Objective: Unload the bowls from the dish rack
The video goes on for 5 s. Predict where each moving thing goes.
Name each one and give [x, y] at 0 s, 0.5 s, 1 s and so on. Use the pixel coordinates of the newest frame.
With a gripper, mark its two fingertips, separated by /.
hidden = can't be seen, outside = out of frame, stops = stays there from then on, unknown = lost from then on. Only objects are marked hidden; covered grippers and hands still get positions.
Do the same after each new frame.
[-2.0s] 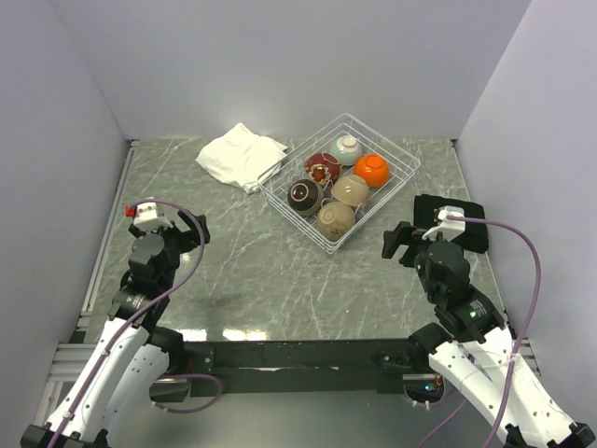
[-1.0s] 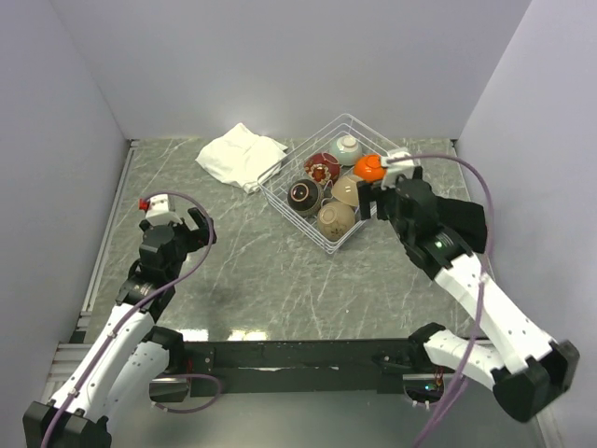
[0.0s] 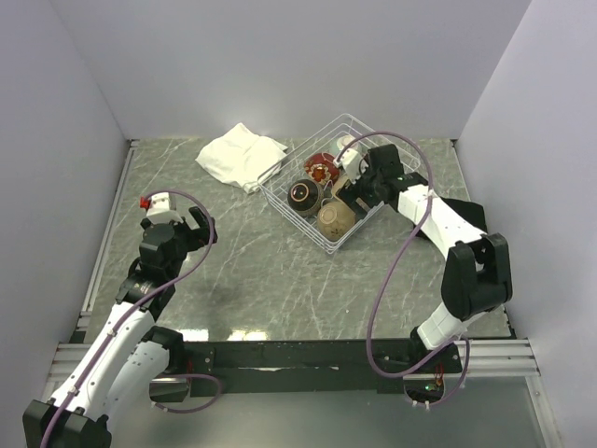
robot's right gripper: [355, 208]/[373, 184] [348, 199]/[371, 180] [330, 192]/[356, 192] [330, 207]/[355, 210] [328, 207]/[353, 211] [327, 210]/[350, 212] [323, 206]/[344, 210] [321, 210]/[343, 213] [323, 213]/[345, 214] [320, 213]/[342, 206] [316, 212]/[335, 195]

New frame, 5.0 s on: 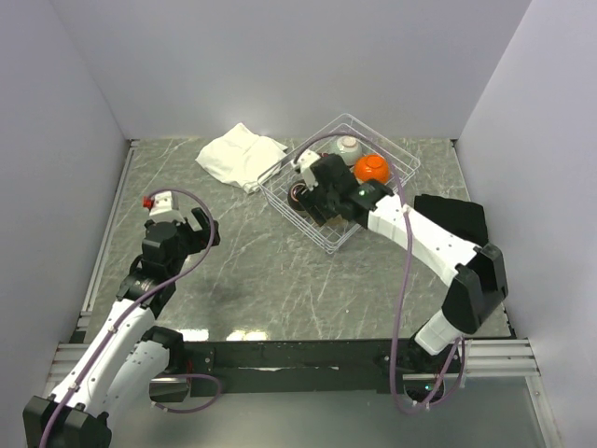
tan bowl with black interior: [328, 214] hidden [305, 217] [284, 228] [270, 234] [267, 235] [262, 237] [239, 211] [219, 215] [200, 222] [192, 223]
robot's left gripper: [186, 229]/[216, 222] [193, 224]/[223, 215] [202, 199]/[231, 186] [216, 214]/[244, 201] [229, 225]/[255, 212] [240, 241]/[254, 235] [248, 243]/[249, 243] [225, 219]/[226, 219] [183, 226]/[183, 226] [182, 235]/[182, 235] [176, 233]/[177, 233]
robot's right gripper: [316, 212]/[335, 195] [309, 221]/[323, 199] [299, 228]/[309, 210] [278, 244]/[277, 230] [268, 248]/[264, 236] [264, 251]/[260, 239] [264, 254]/[258, 243] [269, 257]/[266, 242] [281, 256]/[286, 239] [277, 260]/[288, 240] [264, 265]/[278, 238]

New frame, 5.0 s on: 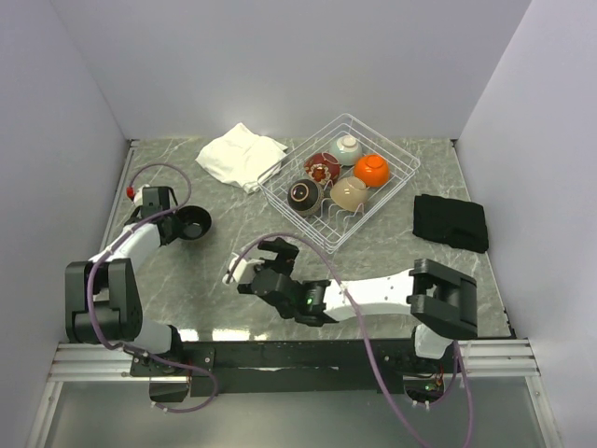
tan bowl with black interior: [192, 223] [188, 213] [188, 206] stops
robot's left gripper: [176, 233]/[176, 232] [174, 221]/[175, 220] [163, 219]/[182, 203] [161, 213]/[188, 196] [168, 234]/[198, 223] stops
robot's right gripper: [264, 265]/[278, 238] [279, 249]/[302, 224] [300, 224]/[330, 209] [323, 191]/[352, 190] [308, 185]/[335, 185] [301, 186]/[327, 187] [298, 189]/[324, 190] [296, 191]/[322, 193] [297, 190]/[319, 192] stops

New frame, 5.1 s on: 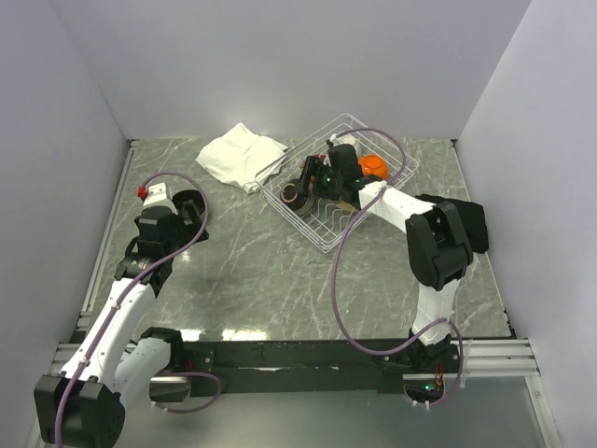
dark patterned bowl with tan interior: [298, 197] [298, 197] [296, 197] [300, 198] [302, 199] [300, 197] hidden [291, 201] [284, 202] [273, 222] [262, 232]
robot's left gripper: [171, 232]/[202, 223] [171, 232]/[202, 223] [171, 232]/[202, 223] [171, 232]/[203, 223] [172, 232]/[203, 223] [172, 232]/[203, 223] [174, 233]/[204, 223] [180, 233]/[209, 221] [185, 223]/[213, 208] [190, 220]/[217, 204] [207, 227]/[232, 210]
robot's right gripper: [294, 188]/[314, 193] [291, 191]/[314, 194] [290, 194]/[311, 194] [296, 192]/[317, 189] [294, 200]/[316, 191] [292, 200]/[312, 184] [285, 204]/[300, 183] [283, 216]/[292, 196] [274, 218]/[283, 202] [265, 237]/[270, 223] [255, 249]/[258, 235]

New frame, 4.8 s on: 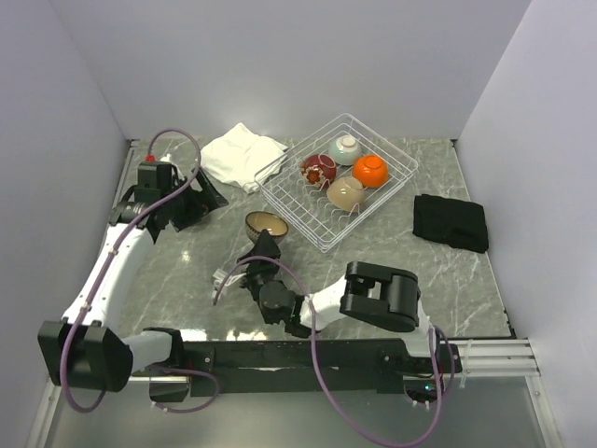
dark patterned bowl with tan interior: [266, 228] [256, 242] [255, 244] [252, 242] [240, 217] [208, 193] [186, 191] [188, 202] stops
robot's left gripper: [201, 218]/[227, 202] [218, 240]/[243, 225] [236, 249]/[246, 245] [237, 249]/[237, 248] [226, 220]/[227, 220] [193, 201]/[193, 201] [169, 200]/[169, 199] [173, 209]/[174, 209] [169, 211]/[181, 202] [163, 208]/[173, 201] [167, 209]/[168, 209]
robot's right gripper: [259, 244]/[262, 230] [250, 257]/[251, 244] [250, 260]/[250, 247] [249, 262]/[247, 249] [250, 260]/[253, 244] [259, 264]/[269, 239] [289, 243]/[313, 217] [328, 231]/[359, 214] stops

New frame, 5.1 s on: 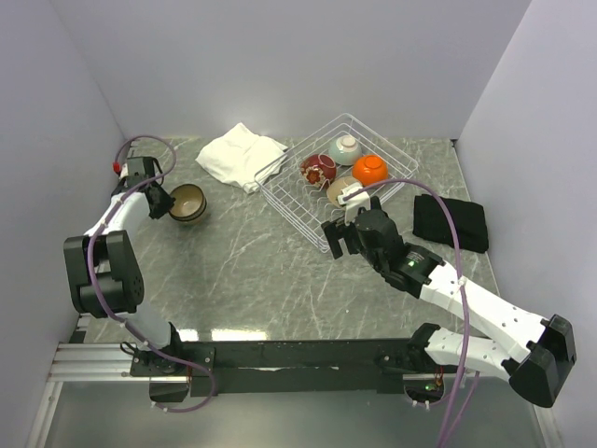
plain beige bowl: [345, 193] [345, 193] [345, 193] [345, 193] [345, 193] [345, 193] [345, 193] [345, 193] hidden hidden [361, 182]
robot's left gripper: [166, 211]/[169, 208] [155, 214]/[176, 196] [176, 230]/[204, 216] [180, 236]/[209, 224] stops
robot's right gripper: [331, 234]/[361, 218] [338, 213]/[370, 199] [338, 199]/[365, 184] [338, 206]/[361, 186] [338, 206]/[358, 184] [333, 206]/[353, 183] [333, 207]/[352, 184] [335, 205]/[351, 184] [338, 203]/[353, 184] [344, 194]/[361, 176] [347, 182]/[369, 170]

